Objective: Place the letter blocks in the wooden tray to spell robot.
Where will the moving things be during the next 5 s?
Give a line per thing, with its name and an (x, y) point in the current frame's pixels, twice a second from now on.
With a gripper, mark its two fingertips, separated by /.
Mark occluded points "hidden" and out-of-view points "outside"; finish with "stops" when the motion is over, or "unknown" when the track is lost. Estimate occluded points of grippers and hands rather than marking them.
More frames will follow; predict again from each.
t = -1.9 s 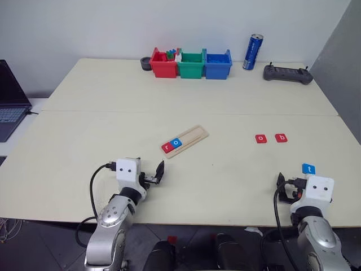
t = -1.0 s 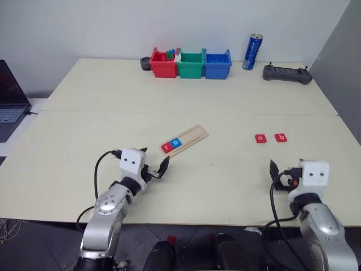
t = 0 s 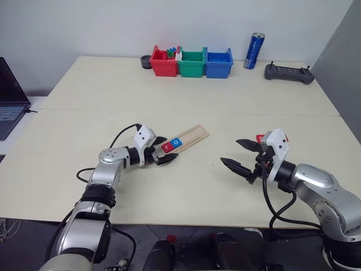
wooden tray: (184, 142) (184, 142) (200, 154) (215, 166) (217, 174) (220, 173) stops
red letter r block: (168, 147) (168, 147) (180, 156) (192, 164) (195, 169) (198, 169) stops
blue letter o block: (176, 143) (176, 143) (190, 153) (203, 163) (206, 170) (209, 170) stops
left gripper: (168, 139)/(179, 154) (168, 139)/(179, 154) (182, 147)/(189, 165) (197, 155)/(198, 176) (201, 162)/(200, 182) (204, 161)/(203, 182) (206, 160)/(206, 181) (207, 160)/(207, 183) (204, 145)/(206, 170) (209, 139)/(212, 165) (215, 140)/(217, 166)
right gripper: (221, 158)/(236, 141) (220, 158)/(236, 141) (225, 167)/(238, 146) (230, 176)/(240, 150) (230, 177)/(240, 150) (227, 177)/(236, 150) (226, 174)/(236, 147) (227, 172)/(237, 145) (247, 155)/(266, 140) (266, 144)/(289, 137) (270, 138)/(292, 134)

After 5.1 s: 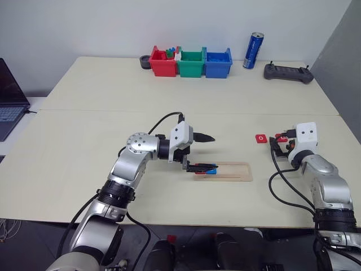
red letter b block: (281, 138) (281, 138) (285, 141) (286, 158) (279, 170) (279, 173) (279, 173) (279, 173) (279, 173) (262, 164) (234, 167)
left gripper: (215, 140)/(218, 166) (216, 139)/(219, 165) (216, 137)/(219, 164) (209, 146)/(211, 173) (208, 154)/(208, 182) (209, 155)/(208, 183) (212, 154)/(211, 183) (213, 156)/(212, 184) (213, 156)/(212, 185) (211, 156)/(209, 185) (199, 159)/(198, 187)
right gripper: (270, 137)/(293, 134) (272, 136)/(290, 134) (278, 139)/(292, 138) (279, 157)/(292, 157) (270, 167)/(288, 167) (269, 148)/(293, 145) (262, 174)/(268, 151) (271, 183)/(272, 160) (274, 180)/(275, 165) (258, 169)/(259, 158) (231, 172)/(232, 161)

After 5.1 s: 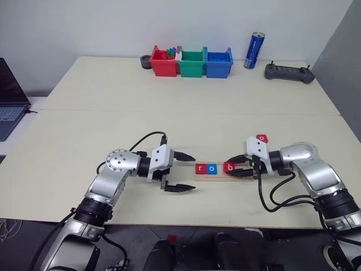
red letter o block: (261, 138) (261, 138) (261, 138) (261, 138) (261, 138) (261, 138) (262, 140) (267, 144) (274, 153) (270, 169) (271, 171)
left gripper: (196, 160)/(196, 187) (196, 160)/(195, 187) (196, 160)/(196, 187) (198, 158)/(197, 185) (199, 154)/(200, 181) (199, 151)/(201, 178) (197, 131)/(205, 156) (198, 139)/(204, 166) (199, 151)/(202, 179) (200, 154)/(200, 183) (201, 153)/(201, 182)
right gripper: (226, 173)/(226, 161) (218, 172)/(219, 161) (219, 178)/(221, 156) (238, 158)/(246, 138) (253, 145)/(274, 137) (250, 141)/(272, 138) (251, 140)/(271, 138) (258, 144)/(274, 143) (266, 152)/(282, 151) (259, 167)/(280, 166) (257, 154)/(276, 141)

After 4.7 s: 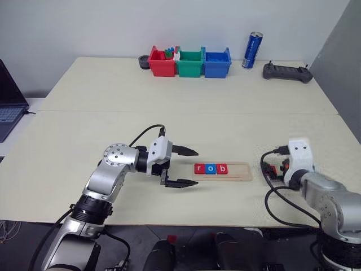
red letter o block: (271, 171) (271, 171) (271, 171) (271, 171) (258, 170) (241, 168) (235, 169) stops
left gripper: (199, 154)/(199, 182) (202, 153)/(202, 181) (203, 152)/(204, 181) (204, 152)/(206, 181) (200, 152)/(203, 181) (194, 151)/(200, 180) (192, 153)/(197, 182) (192, 152)/(197, 181) (191, 151)/(197, 180) (202, 152)/(208, 181) (204, 151)/(207, 180)
right gripper: (263, 164)/(287, 161) (254, 148)/(269, 128) (261, 164)/(269, 145) (268, 180)/(269, 162) (255, 176)/(256, 163) (239, 175)/(240, 162) (234, 175)/(234, 163) (232, 175)/(232, 161) (244, 165)/(246, 143) (313, 164)/(337, 159) (300, 167)/(321, 159)

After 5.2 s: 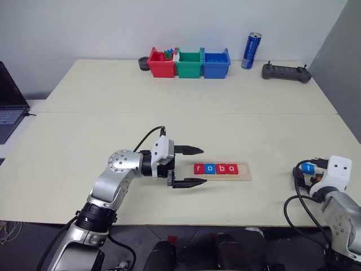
blue letter t block: (307, 168) (309, 168) (280, 167) (262, 169) (263, 171) (263, 171) (263, 171) (262, 169) (258, 167) (251, 169) (248, 169)
right gripper: (294, 168)/(315, 159) (302, 164)/(315, 165) (273, 163)/(287, 164) (254, 166)/(270, 167) (267, 103)/(295, 102) (267, 174)/(271, 150) (263, 181)/(264, 158) (260, 178)/(261, 161) (256, 173)/(257, 161) (250, 175)/(249, 163) (246, 176)/(245, 163)

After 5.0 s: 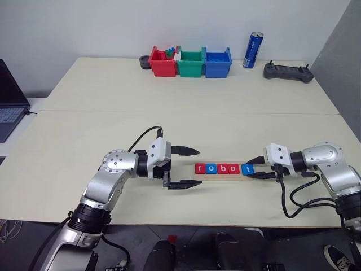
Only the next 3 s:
right gripper: (246, 176)/(245, 163) (245, 174)/(245, 160) (246, 181)/(245, 156) (256, 162)/(258, 145) (253, 160)/(253, 158) (248, 163)/(248, 161) (251, 164)/(251, 162)

